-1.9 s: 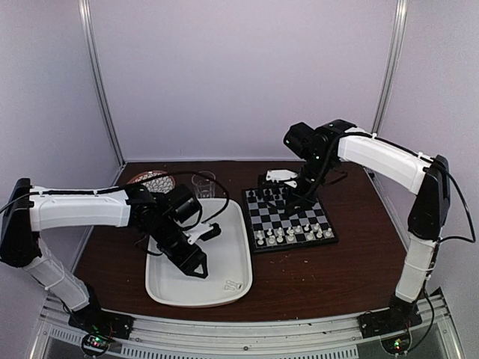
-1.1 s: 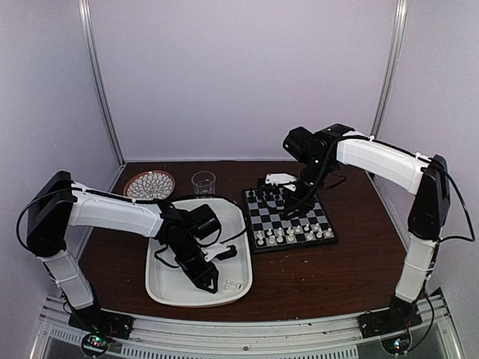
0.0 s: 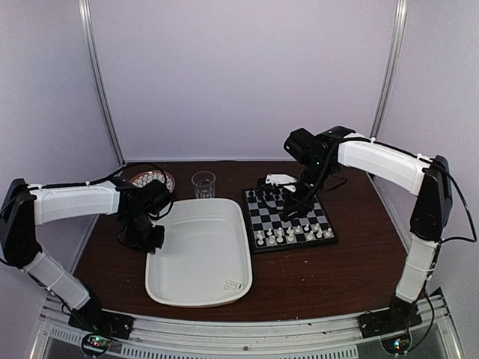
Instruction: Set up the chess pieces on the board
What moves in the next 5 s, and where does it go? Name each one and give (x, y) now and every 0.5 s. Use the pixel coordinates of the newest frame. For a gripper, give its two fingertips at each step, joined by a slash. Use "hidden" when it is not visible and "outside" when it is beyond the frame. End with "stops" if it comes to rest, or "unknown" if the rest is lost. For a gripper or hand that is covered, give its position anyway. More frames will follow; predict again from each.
white plastic tray: (198, 252) (193, 260) (184, 257) (188, 253) (192, 247) (192, 247) (192, 246) (187, 241) (184, 245) stops
white chess bishop: (234, 284) (227, 292) (201, 296) (190, 294) (179, 282) (171, 277) hidden hidden hidden (199, 247) (189, 261)
white chess pawn: (230, 288) (223, 298) (197, 300) (184, 297) (173, 288) (171, 289) hidden hidden hidden (171, 283) (168, 282)
robot's left gripper: (150, 251)/(154, 252) (151, 250)/(153, 250) (143, 230)/(144, 232) (163, 220)/(164, 221) (160, 202)/(169, 214) (145, 230)/(160, 237) (186, 276)/(196, 289) (190, 272)/(190, 274) (179, 282)/(180, 284) (169, 243)/(182, 261) (141, 230)/(161, 234)
robot's right gripper: (284, 221)/(285, 214) (281, 222)/(282, 216) (266, 234)/(266, 227) (226, 252)/(224, 244) (230, 259)/(228, 252) (238, 244)/(236, 237) (267, 217)/(266, 210) (266, 217)/(265, 210) (263, 217)/(262, 210) (247, 211)/(248, 205) (214, 247)/(215, 238)

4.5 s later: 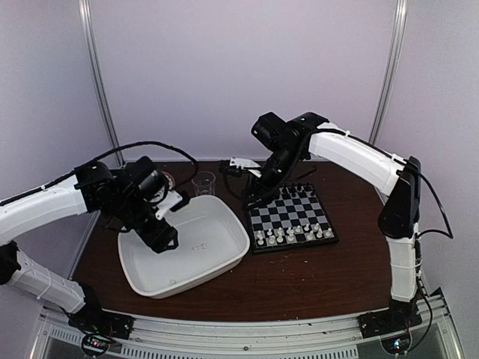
white chess bishop: (199, 247) (188, 262) (177, 277) (180, 273) (180, 274) hidden hidden hidden hidden hidden hidden
white chess pawn: (171, 283) (168, 282) (165, 282) (162, 280) (154, 280) (154, 283) (163, 285) (164, 286) (165, 286) (165, 284) hidden
robot's left gripper: (162, 232)/(177, 247) (138, 231)/(158, 233) (115, 246)/(135, 243) (127, 255)/(128, 254) (121, 246)/(122, 246) (122, 246)/(124, 245) (128, 248)/(129, 247) (126, 249)/(128, 249) (125, 249)/(127, 248) (125, 248)/(127, 247) (129, 249)/(136, 247)
robot's right gripper: (243, 211)/(244, 204) (209, 253)/(210, 244) (201, 274)/(202, 264) (202, 275)/(204, 265) (198, 272)/(199, 262) (188, 273)/(192, 264) (175, 283)/(179, 273) (172, 281)/(176, 272) (177, 276)/(177, 275) (179, 261)/(180, 259) (180, 230)/(180, 229)

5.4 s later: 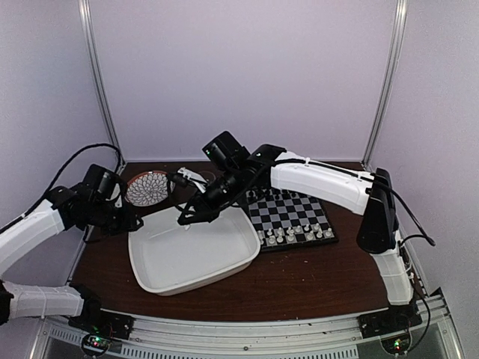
white chess bishop: (186, 226) (190, 190) (190, 183) (190, 183) (189, 182) (193, 191) (199, 204) (204, 209) (208, 213) (229, 216) (275, 221)
robot's left gripper: (132, 225)/(143, 223) (174, 202)/(183, 201) (196, 193)/(200, 193) (197, 187)/(198, 186) (197, 187)/(199, 187) (201, 202)/(203, 204) (205, 218)/(205, 220) (211, 224)/(211, 226) (213, 223)/(213, 225) (203, 217)/(209, 233) (174, 205)/(196, 218)
robot's right gripper: (182, 221)/(182, 220) (189, 178)/(190, 178) (187, 179)/(188, 179) (186, 180)/(187, 180) (186, 180)/(189, 180) (207, 177)/(211, 174) (222, 204)/(221, 200) (212, 209)/(211, 207) (210, 209)/(209, 208) (224, 210)/(224, 208) (284, 213)/(285, 211)

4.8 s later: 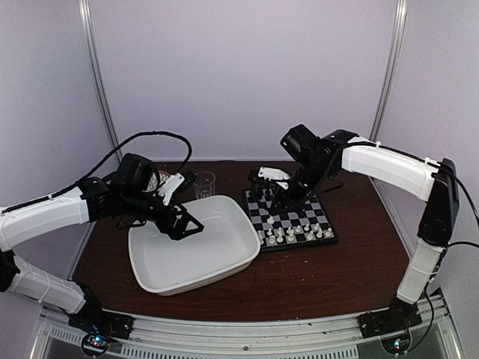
white chess bishop: (270, 219) (285, 226) (299, 232) (299, 234) stops
robot's left gripper: (186, 212)/(202, 228) (168, 201)/(193, 211) (167, 201)/(192, 210) (167, 201)/(192, 210) (167, 201)/(192, 209) (166, 199)/(191, 208) (165, 199)/(191, 207) (165, 206)/(186, 213) (136, 237)/(157, 242) (122, 250)/(138, 246) (134, 244)/(136, 243)
robot's right gripper: (271, 213)/(272, 211) (298, 218)/(299, 215) (300, 226)/(301, 223) (299, 228)/(300, 226) (299, 231)/(300, 229) (300, 231)/(301, 229) (299, 233)/(301, 229) (304, 223)/(307, 215) (292, 216)/(295, 206) (252, 242)/(252, 231) (240, 247)/(239, 236)

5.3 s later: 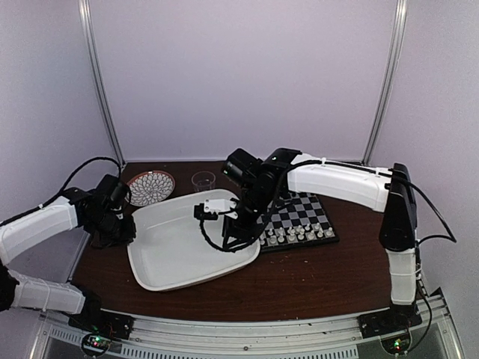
white plastic tray: (192, 240) (187, 239) (191, 246) (192, 251) (190, 251) (188, 246) (189, 244) (191, 250) (194, 255) stops
white chess pawn: hidden (168, 280) (169, 288) hidden hidden hidden hidden hidden (186, 207) (196, 219) (202, 220)
robot's left gripper: (129, 239)/(131, 239) (123, 237)/(124, 237) (125, 234)/(127, 234) (125, 234)/(127, 234) (124, 234)/(126, 235) (121, 232)/(123, 232) (123, 233)/(125, 233) (129, 245)/(137, 245) (135, 202)/(146, 200) (172, 212)/(181, 211) (191, 221)/(198, 221)
robot's right gripper: (225, 248)/(224, 237) (195, 272)/(193, 260) (190, 292)/(186, 278) (174, 296)/(171, 281) (163, 294)/(161, 283) (164, 285)/(163, 281) (168, 260)/(168, 256) (177, 236)/(178, 234) (181, 205)/(183, 204) (202, 224)/(204, 224) (200, 217)/(202, 218)

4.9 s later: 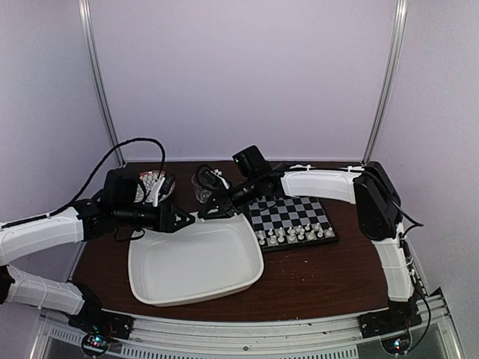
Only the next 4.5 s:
white chess pawn: (201, 220) (203, 219) hidden hidden hidden hidden (202, 215) (205, 232) (211, 233) (213, 233)
robot's left gripper: (186, 219)/(194, 219) (195, 216)/(201, 216) (196, 219)/(203, 219) (199, 218)/(204, 218) (202, 217)/(206, 217) (200, 217)/(202, 217) (199, 216)/(200, 216) (199, 240)/(200, 240) (206, 237)/(208, 236) (210, 234)/(211, 233)
robot's right gripper: (200, 216)/(202, 217) (200, 215)/(203, 217) (201, 213)/(203, 215) (202, 215)/(205, 217) (202, 212)/(205, 214) (202, 211)/(206, 214) (217, 197)/(224, 198) (244, 209)/(247, 201) (226, 240)/(223, 225) (221, 241)/(218, 227)

